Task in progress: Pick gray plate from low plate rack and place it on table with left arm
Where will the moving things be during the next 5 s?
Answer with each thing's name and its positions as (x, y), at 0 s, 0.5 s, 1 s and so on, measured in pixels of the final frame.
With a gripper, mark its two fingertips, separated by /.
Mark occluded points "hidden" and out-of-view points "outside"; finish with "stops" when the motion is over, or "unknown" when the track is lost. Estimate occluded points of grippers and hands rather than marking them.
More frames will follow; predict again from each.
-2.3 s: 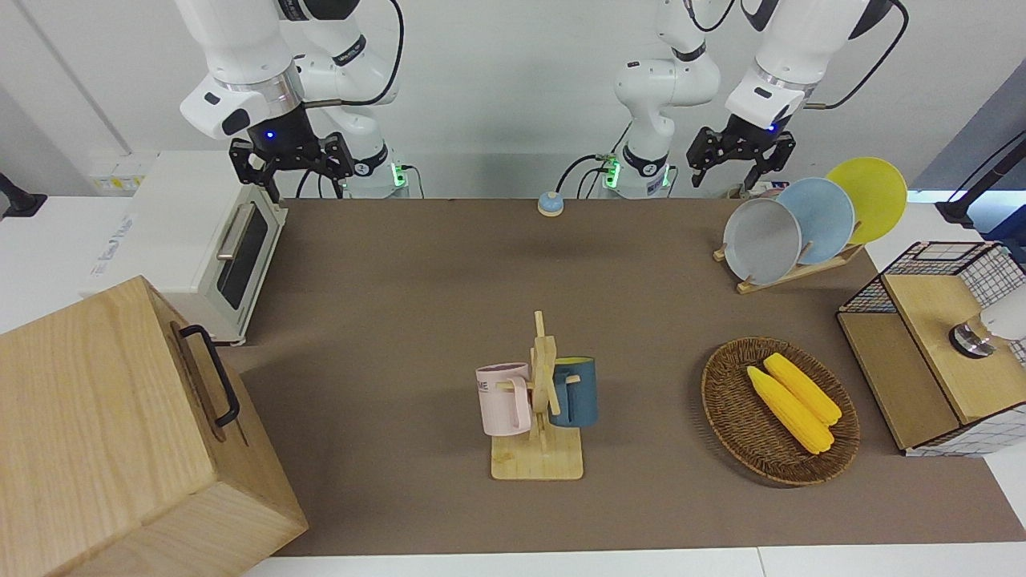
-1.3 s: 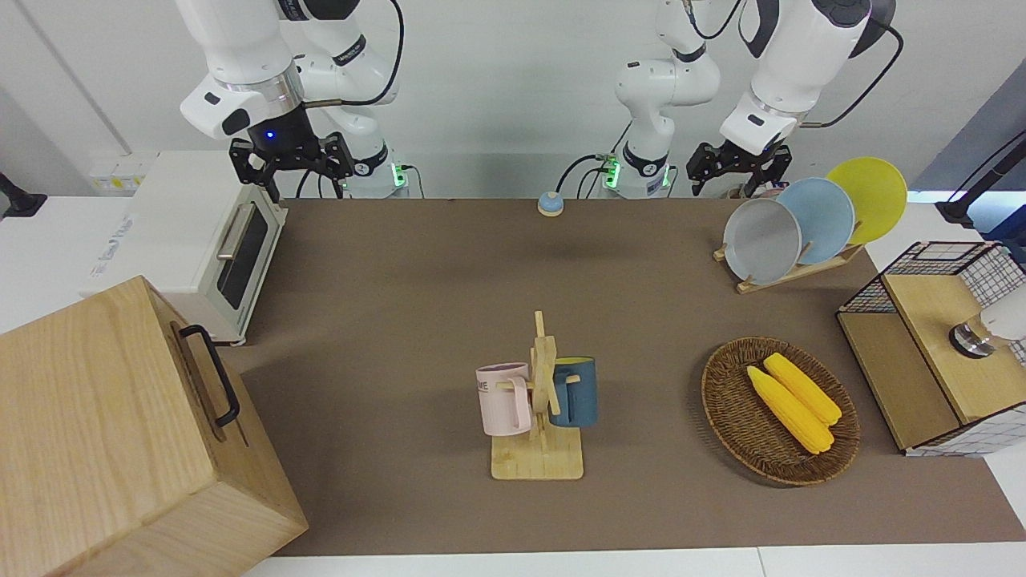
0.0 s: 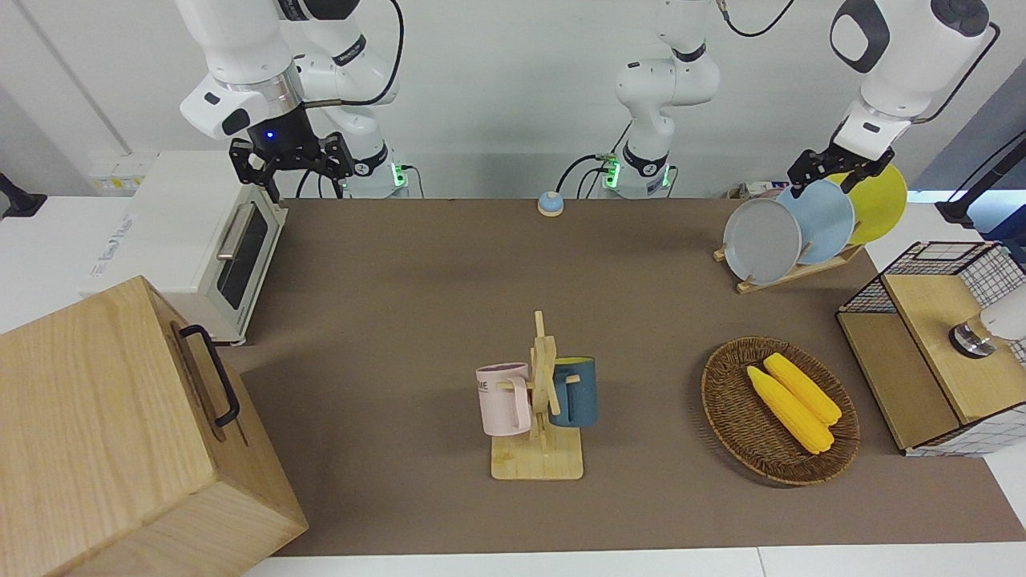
gray plate: (761, 240) (761, 240) (761, 240) (761, 240) (761, 240) (761, 240) (763, 238) (769, 230) (774, 213) (747, 204) (690, 212)
right gripper: (795, 196)/(843, 192) (784, 214)/(831, 209) (772, 224)/(817, 220) (762, 234)/(805, 231) (764, 238)/(794, 235) (770, 239)/(785, 236) (778, 237)/(783, 235) (785, 229)/(790, 227) (791, 213)/(796, 211) (763, 203)/(768, 201) (705, 212)/(710, 211)

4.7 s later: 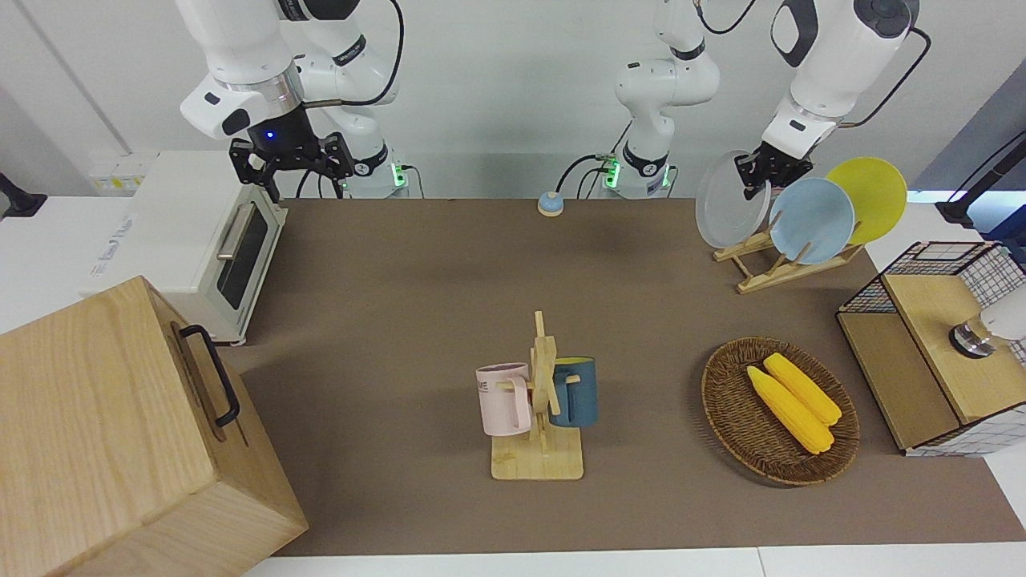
gray plate: (733, 200) (666, 219) (655, 222) (655, 231) (654, 243) (650, 252) (648, 258) (643, 265) stops
right gripper: (747, 199)/(752, 197) (682, 219)/(687, 219) (671, 224)/(674, 224) (669, 233)/(672, 235) (668, 245)/(671, 248) (665, 254)/(668, 257) (658, 258)/(667, 262) (657, 257)/(684, 271) (660, 256)/(693, 273) (671, 247)/(707, 261) (694, 222)/(738, 229)

